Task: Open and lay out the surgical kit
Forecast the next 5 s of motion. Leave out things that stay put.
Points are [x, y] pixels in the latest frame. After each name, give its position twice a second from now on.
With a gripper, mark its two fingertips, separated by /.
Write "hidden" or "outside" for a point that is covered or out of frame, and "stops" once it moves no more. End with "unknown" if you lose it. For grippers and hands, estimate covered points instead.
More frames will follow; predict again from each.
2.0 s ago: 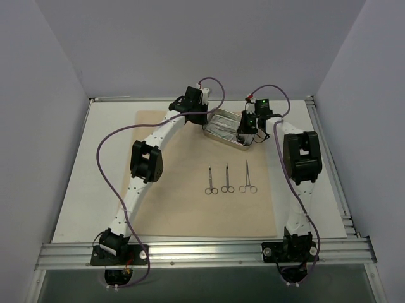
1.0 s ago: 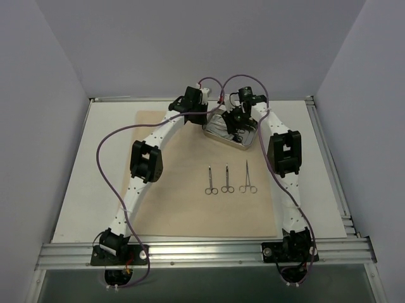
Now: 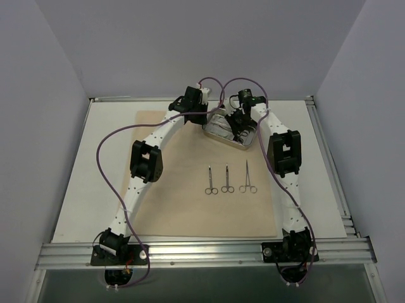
robot's right gripper: [233, 135]/[234, 134] [232, 134]/[233, 133] [232, 126]/[233, 125] [230, 135]/[234, 131] [228, 136]/[231, 133] [230, 134]/[231, 132] [233, 128]/[234, 127] [238, 128]/[241, 126] [240, 134]/[243, 133] [237, 131]/[242, 130] [228, 129]/[234, 130]

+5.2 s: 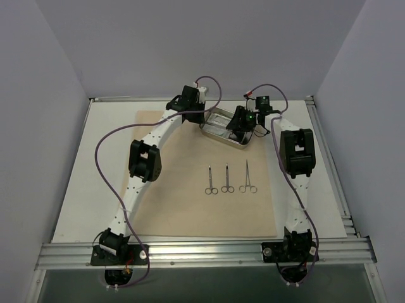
ring-handled steel forceps: [225, 126] [224, 126] [224, 125] [224, 124] [225, 123] [225, 123] [227, 122] [228, 121] [230, 120] [232, 114] [230, 114]
white sealed packet: [219, 128] [218, 128] [217, 128] [217, 128] [217, 128] [217, 128] [219, 129] [220, 129] [222, 129] [227, 125] [225, 125]
robot's left gripper: [204, 122]/[204, 122] [203, 121]/[203, 121] [204, 122]/[204, 122] [204, 122]/[204, 122] [204, 122]/[204, 122] [204, 122]/[204, 122] [204, 122]/[204, 122] [204, 122]/[204, 122] [204, 122]/[204, 122] [204, 122]/[204, 122] [203, 115]/[212, 117]
robot's right gripper: [226, 129]/[231, 131] [225, 132]/[228, 133] [219, 134]/[222, 136] [220, 125]/[223, 128] [222, 122]/[224, 124] [223, 125]/[224, 126] [226, 125]/[227, 126] [227, 127]/[228, 127] [231, 130]/[232, 130] [235, 118]/[237, 117] [231, 120]/[233, 120]

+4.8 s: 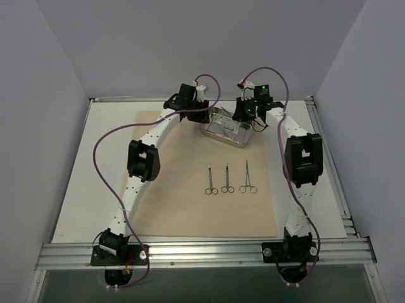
ring-handled steel forceps: [232, 114] [227, 115] [223, 116] [222, 116] [221, 117] [221, 117] [218, 122] [210, 116] [191, 129] [191, 166] [194, 178]
white sealed packet: [227, 124] [223, 126] [220, 126] [218, 125] [216, 124] [214, 123] [222, 124] stops
robot's left gripper: [203, 120]/[209, 121] [205, 111]/[216, 111] [214, 109]/[224, 108] [214, 109]/[223, 107] [216, 112]/[224, 110] [222, 110]/[225, 109] [221, 110]/[221, 110] [210, 105]/[210, 105] [194, 118]/[194, 118] [194, 166]/[194, 166] [196, 171]/[196, 171]
robot's right gripper: [233, 118]/[234, 118] [230, 119]/[232, 119] [222, 119]/[223, 119] [222, 117]/[223, 117] [221, 117]/[222, 117] [223, 118]/[225, 117] [220, 116]/[226, 114] [217, 117]/[225, 115] [224, 111]/[234, 110] [229, 126]/[239, 126] [231, 129]/[241, 128]

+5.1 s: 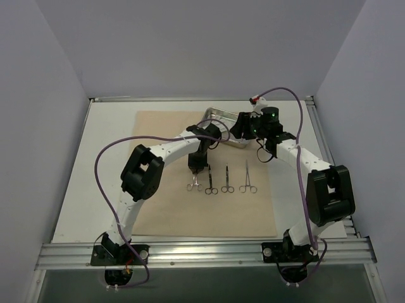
robot's left gripper: [196, 173]/[196, 173] [195, 174]/[195, 174] [195, 174]/[195, 174] [192, 175]/[192, 175] [189, 175]/[192, 175] [187, 175]/[193, 175] [196, 148]/[201, 148] [184, 129]/[189, 129] [181, 130]/[188, 131] stops
robot's right gripper: [231, 130]/[241, 129] [233, 132]/[242, 131] [234, 132]/[244, 131] [236, 131]/[245, 130] [236, 134]/[246, 132] [237, 134]/[247, 133] [232, 112]/[242, 111] [225, 125]/[233, 125] [224, 135]/[231, 133] [225, 137]/[231, 133] [228, 133]/[229, 133]

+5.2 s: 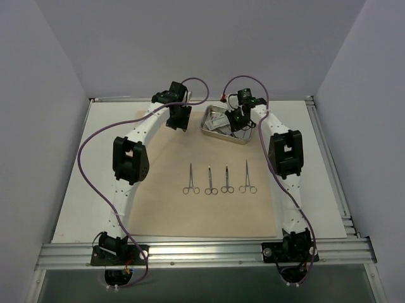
thin steel tweezers: [232, 131] [232, 130] [232, 130] [233, 130] [236, 130] [239, 121] [197, 137] [174, 167] [172, 182] stops
robot's left gripper: [177, 129]/[185, 131] [177, 129]/[185, 130] [177, 131]/[185, 132] [177, 132]/[185, 133] [176, 132]/[183, 133] [169, 130]/[177, 131] [131, 115]/[140, 115] [111, 116]/[121, 115] stops
robot's right gripper: [231, 131]/[232, 131] [235, 117]/[238, 115] [229, 127]/[235, 125] [231, 130]/[234, 129] [234, 131]/[236, 131] [236, 121]/[238, 120] [197, 117]/[199, 117] [173, 164]/[175, 164] [172, 179]/[173, 179] [169, 181]/[175, 182] [167, 176]/[177, 177]

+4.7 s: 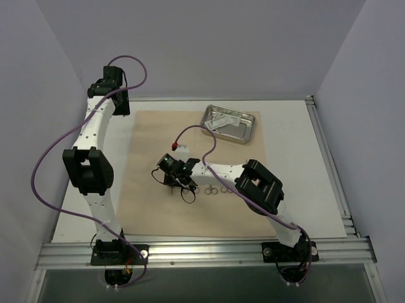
robot's left gripper: [112, 116]/[123, 115] [113, 116]/[124, 116] [120, 109]/[131, 110] [145, 120]/[154, 123] [143, 123]/[152, 126] [147, 123]/[156, 127] [148, 123]/[157, 127] [158, 122]/[167, 126] [193, 116]/[206, 119] [200, 119]/[206, 120] [202, 122]/[205, 122]
robot's right gripper: [168, 182]/[174, 182] [166, 156]/[179, 156] [226, 100]/[235, 98] [225, 134]/[231, 132] [226, 136]/[232, 132] [230, 132]/[231, 131] [239, 124]/[241, 124] [231, 127]/[237, 123] [228, 133]/[234, 129] [231, 135]/[232, 134] [231, 128]/[232, 128]

